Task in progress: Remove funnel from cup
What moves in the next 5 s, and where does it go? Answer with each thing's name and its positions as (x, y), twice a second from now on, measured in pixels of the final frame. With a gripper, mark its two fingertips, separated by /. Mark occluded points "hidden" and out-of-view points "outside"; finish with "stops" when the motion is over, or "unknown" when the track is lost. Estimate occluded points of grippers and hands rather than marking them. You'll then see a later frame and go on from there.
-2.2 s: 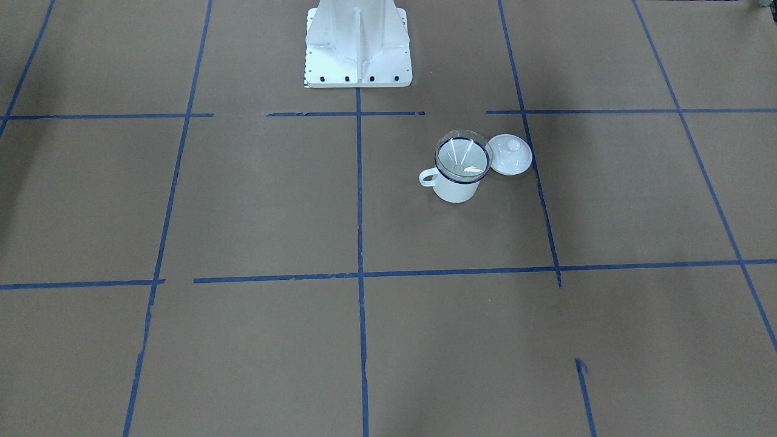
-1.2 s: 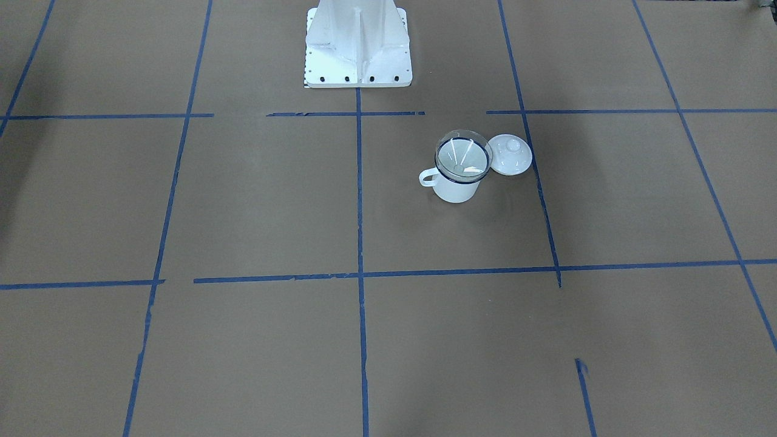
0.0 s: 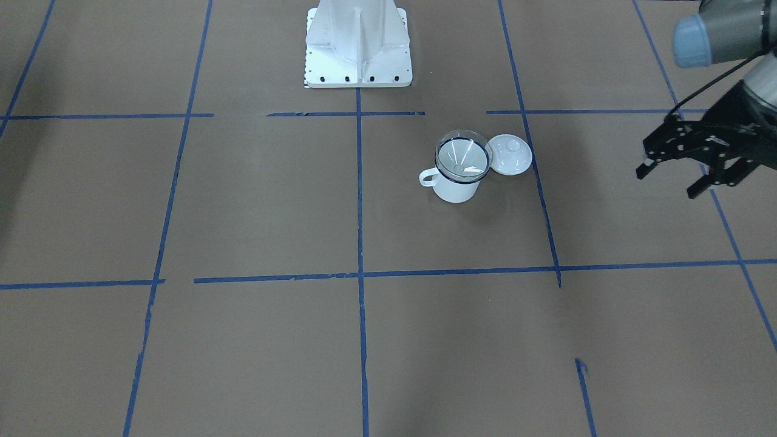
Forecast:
clear funnel: (463, 157) (463, 157) (463, 157) (463, 157) (465, 158) (471, 162) (477, 166) (490, 216) (503, 270) (515, 317) (514, 316)
robot's left gripper: (647, 191)/(600, 176) (520, 170)/(476, 165) (473, 155)/(430, 157) (456, 159)/(418, 162) (441, 161)/(434, 162) (447, 137)/(446, 137) (457, 157)/(456, 157) (475, 256)/(474, 257) (507, 315)/(507, 316) (514, 321)/(513, 322) (513, 308)/(501, 318)

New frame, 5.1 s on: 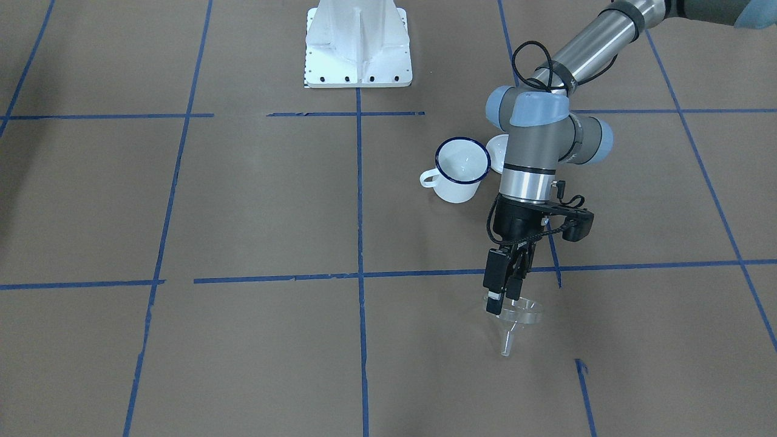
robot's left gripper: (512, 302)/(495, 313) (517, 280)/(494, 290) (567, 212)/(529, 215) (577, 152)/(530, 150) (544, 133)/(502, 132) (531, 142)/(494, 142) (528, 149)/(497, 149) (527, 151)/(499, 151) (528, 151)/(502, 151) stops

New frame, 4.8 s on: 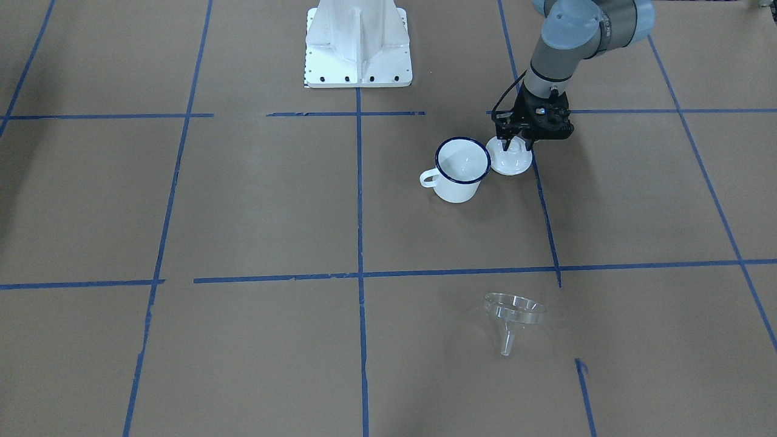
white round lid: (509, 154) (509, 154) (509, 154) (515, 147) (521, 141) (513, 137) (496, 135) (480, 142) (464, 150) stops
robot's left gripper: (527, 149)/(506, 149) (526, 149)/(505, 149) (525, 150)/(505, 150) (522, 149)/(505, 149) (523, 144)/(508, 144) (547, 121)/(531, 120) (504, 129)/(487, 129) (480, 140)/(464, 142) (477, 142)/(461, 144) stops

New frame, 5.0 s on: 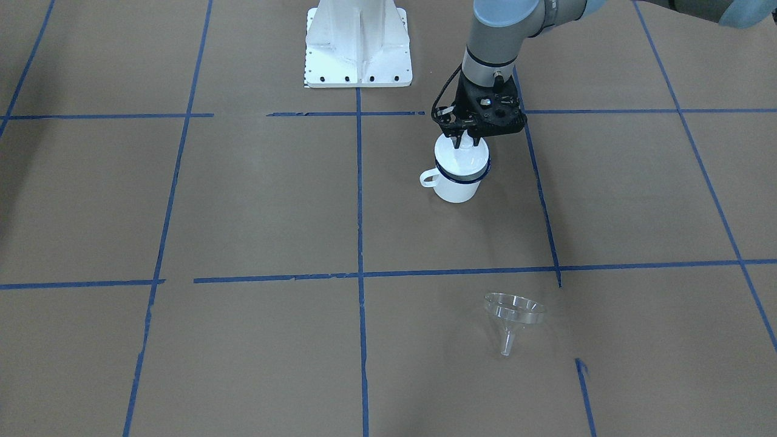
robot's left gripper: (473, 146)/(457, 148) (475, 147)/(459, 149) (476, 147)/(460, 150) (476, 148)/(459, 150) (488, 143)/(449, 148) (511, 142)/(466, 141) (634, 155)/(584, 144) (770, 152)/(720, 146) outside outside outside

